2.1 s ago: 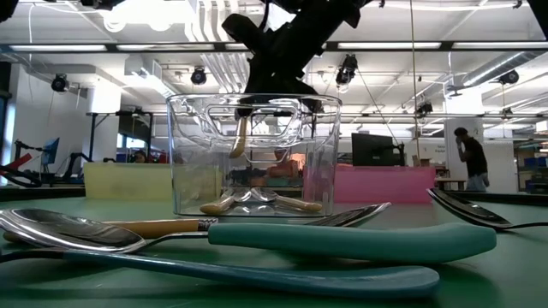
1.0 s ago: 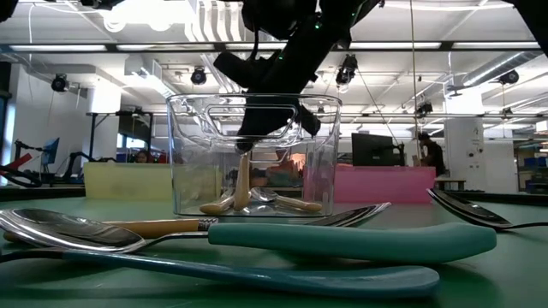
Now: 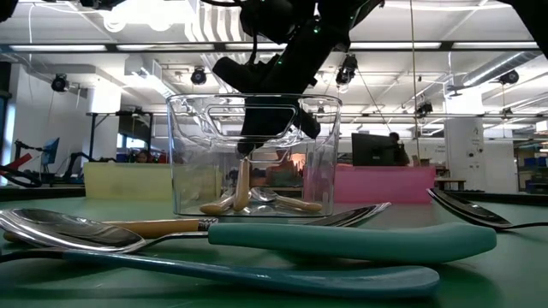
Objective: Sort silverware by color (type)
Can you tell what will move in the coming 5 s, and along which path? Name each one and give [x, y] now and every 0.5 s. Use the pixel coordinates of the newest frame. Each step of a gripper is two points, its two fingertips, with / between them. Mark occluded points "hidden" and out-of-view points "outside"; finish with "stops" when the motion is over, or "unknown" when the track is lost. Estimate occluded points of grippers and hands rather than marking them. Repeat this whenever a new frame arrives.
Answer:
yellow-handled spoon: [242, 180] [243, 180] [245, 181] [247, 190] [249, 199] stops
robot's right gripper: [243, 150]/[243, 151] [243, 151]/[243, 151] [242, 151]/[242, 151] [242, 151]/[242, 151] [241, 150]/[244, 152] [241, 150]/[244, 152] [241, 149]/[244, 150] [251, 129]/[253, 130] [242, 131]/[242, 131] [237, 154]/[237, 154] [235, 168]/[235, 168]

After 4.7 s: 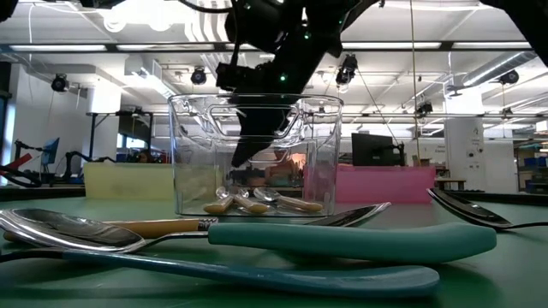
yellow-handled spoon: [250, 203] [250, 203] [251, 203] [253, 203] [253, 203] [253, 203] [263, 202] [275, 202] stops
yellow-handled spoon: [223, 203] [223, 203] [225, 202] [231, 202] [232, 202] [232, 202] [244, 202] [251, 202] stops
robot's right gripper: [237, 164]/[237, 164] [236, 177]/[236, 177] [242, 195]/[242, 195] [241, 185]/[241, 185] [230, 180]/[230, 180] [242, 192]/[242, 192] [257, 200]/[257, 200] [245, 173]/[245, 173] [247, 104]/[247, 104] [283, 72]/[283, 72] [343, 45]/[343, 45]

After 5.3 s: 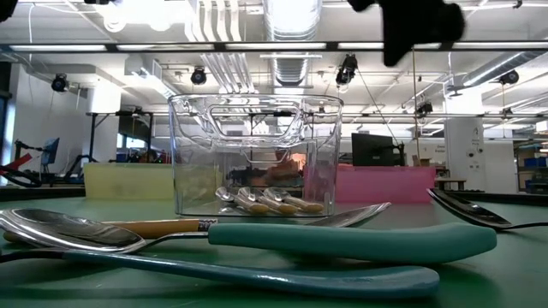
large teal-handled spoon: [531, 219] [531, 219] [531, 219] [531, 219] [531, 219] [531, 219] [531, 216] [500, 121] [420, 59] [328, 48] [268, 49]
robot's right gripper: [390, 64]/[390, 64] [492, 130]/[492, 130] outside outside outside outside outside [518, 116]/[518, 116] [396, 51]/[396, 51] [309, 36]/[309, 36] [234, 23]/[234, 24]

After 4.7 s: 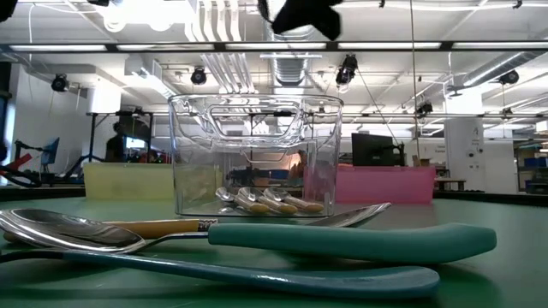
large teal-handled spoon: [290, 48] [254, 49] [218, 50] [189, 52] [193, 54] [193, 53] [193, 53] [194, 55] [192, 65] [186, 80] [180, 95]
robot's left gripper: outside outside outside outside outside [171, 2]/outside [186, 10]/[196, 9] [194, 14]/[199, 14] [189, 24]/[190, 24] [177, 49]/[177, 49] [177, 73]/[177, 73]
robot's right gripper: [274, 31]/[274, 31] [218, 23]/[218, 23] [190, 16]/[190, 16] [186, 38]/[186, 38] [189, 44]/[189, 44] [189, 44]/[189, 44] [189, 45]/[189, 45] [189, 47]/[189, 47] [189, 49]/[191, 49] [204, 66]/[208, 65] [251, 66]/[254, 67]

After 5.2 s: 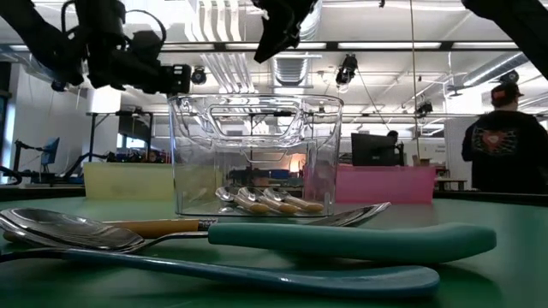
large teal-handled spoon: [177, 101] [172, 120] [169, 131] [168, 139] [165, 144] [163, 147] [161, 150] [160, 151] [159, 152] [159, 155] [158, 157]
robot's left gripper: [177, 84]/[177, 84] [177, 106]/[177, 106] [178, 118]/[178, 118] [173, 125]/[173, 125] [171, 132]/[172, 132] [166, 135]/[168, 135] [165, 138]/[168, 139] [163, 140]/[167, 141] [160, 139]/[164, 140] stops
robot's right gripper: [256, 60]/[258, 61] [273, 71]/[274, 74] [271, 70]/[273, 73] [268, 73]/[269, 76] stops

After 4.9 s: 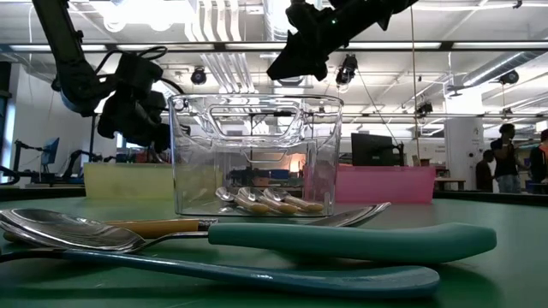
robot's left gripper: [157, 141]/[165, 143] [155, 144]/[164, 147] [153, 145]/[162, 148] [160, 139]/[169, 141] [188, 95]/[196, 98] [197, 20]/[200, 17] [187, 8]/outside [187, 70]/[170, 60] [171, 143]/[152, 141] [182, 157]/[161, 157] [180, 172]/[152, 179]
robot's right gripper: [267, 74]/[270, 77] [267, 74]/[270, 77] [267, 73]/[269, 77] [267, 73]/[269, 76] [274, 52]/[275, 57] outside outside outside outside outside outside

